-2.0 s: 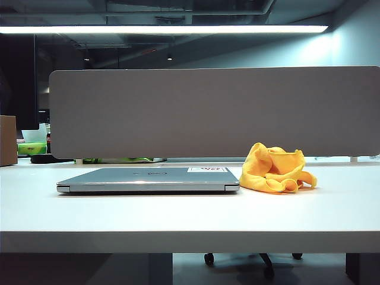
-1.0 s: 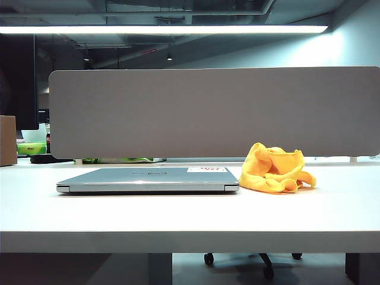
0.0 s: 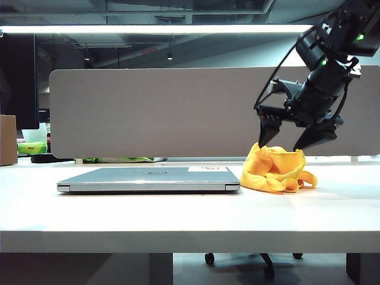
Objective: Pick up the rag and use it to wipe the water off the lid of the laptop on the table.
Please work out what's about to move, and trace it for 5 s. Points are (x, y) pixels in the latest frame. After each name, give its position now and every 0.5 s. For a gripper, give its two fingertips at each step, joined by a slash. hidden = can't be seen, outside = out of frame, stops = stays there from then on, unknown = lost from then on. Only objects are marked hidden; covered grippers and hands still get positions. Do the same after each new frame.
yellow rag: (275, 170) (275, 173) (220, 166) (163, 159) (141, 150) (139, 159) (119, 163) (231, 84) (256, 46) (279, 21) (296, 38)
robot's left gripper: (7, 39)/(7, 39) (6, 39)/(6, 39) (6, 39)/(6, 39) (6, 39)/(6, 39) (6, 39)/(6, 39) (6, 39)/(6, 39) (6, 39)/(6, 39) (7, 39)/(7, 39) (7, 39)/(7, 39) outside outside
robot's right gripper: (261, 148)/(296, 152) (266, 185)/(291, 184) (231, 93)/(232, 93) (173, 157)/(174, 157) (148, 135)/(149, 135) (148, 173)/(149, 173) (127, 173)/(128, 173) (245, 85)/(246, 85) (277, 42)/(279, 42) (292, 35)/(294, 35) (310, 26)/(312, 26)

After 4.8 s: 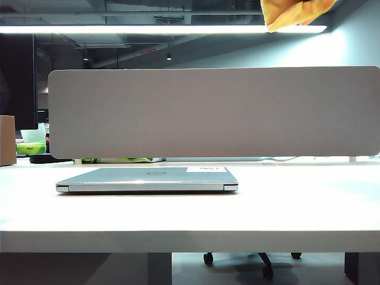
yellow rag: (294, 2) (298, 101) (301, 180) stops
robot's right gripper: (308, 7)/(310, 7) (300, 73)/(304, 72) (316, 75)/(356, 66) outside outside outside outside outside outside outside outside

